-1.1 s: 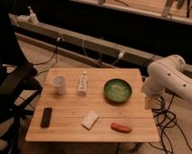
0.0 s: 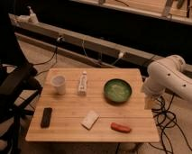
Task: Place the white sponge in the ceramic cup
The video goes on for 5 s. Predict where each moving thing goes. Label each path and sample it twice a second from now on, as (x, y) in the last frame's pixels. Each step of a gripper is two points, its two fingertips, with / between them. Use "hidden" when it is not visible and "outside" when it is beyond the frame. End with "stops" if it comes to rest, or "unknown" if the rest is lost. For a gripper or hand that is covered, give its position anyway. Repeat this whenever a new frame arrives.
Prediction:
robot's right gripper: (147, 110)/(142, 92) (147, 110)/(142, 92) (147, 110)/(142, 92) (146, 107)/(143, 95) (145, 109)/(142, 96) (144, 113)/(138, 92) (129, 113)/(122, 94) (125, 113)/(120, 101) (124, 112)/(119, 100) (123, 113)/(118, 101) (121, 113)/(116, 101)

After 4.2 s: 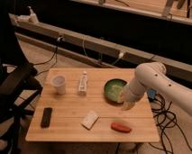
robot's right gripper: (123, 113)/(118, 101) (123, 113)/(117, 101) (122, 112)/(116, 100) (115, 115)/(109, 101) (114, 117)/(103, 98) (104, 115)/(98, 103) (104, 117)/(98, 106) (103, 115)/(96, 105) (98, 118)/(91, 107) (99, 122)/(86, 106) (98, 125)/(85, 112)

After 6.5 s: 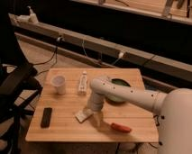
robot's right gripper: (98, 126)/(84, 113) (94, 124)/(79, 110) (93, 121)/(80, 106) (91, 119)/(79, 107) (89, 117)/(82, 109) (90, 117)/(82, 109) (90, 117)/(82, 109) (89, 116)/(83, 110) (86, 113)/(85, 112) (86, 113)/(85, 112) (86, 113)/(81, 108)

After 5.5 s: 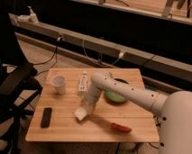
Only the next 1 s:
white sponge: (83, 112) (82, 105) (84, 104)
robot's right gripper: (89, 112)/(81, 104) (89, 110)/(81, 102) (87, 106)/(80, 99)

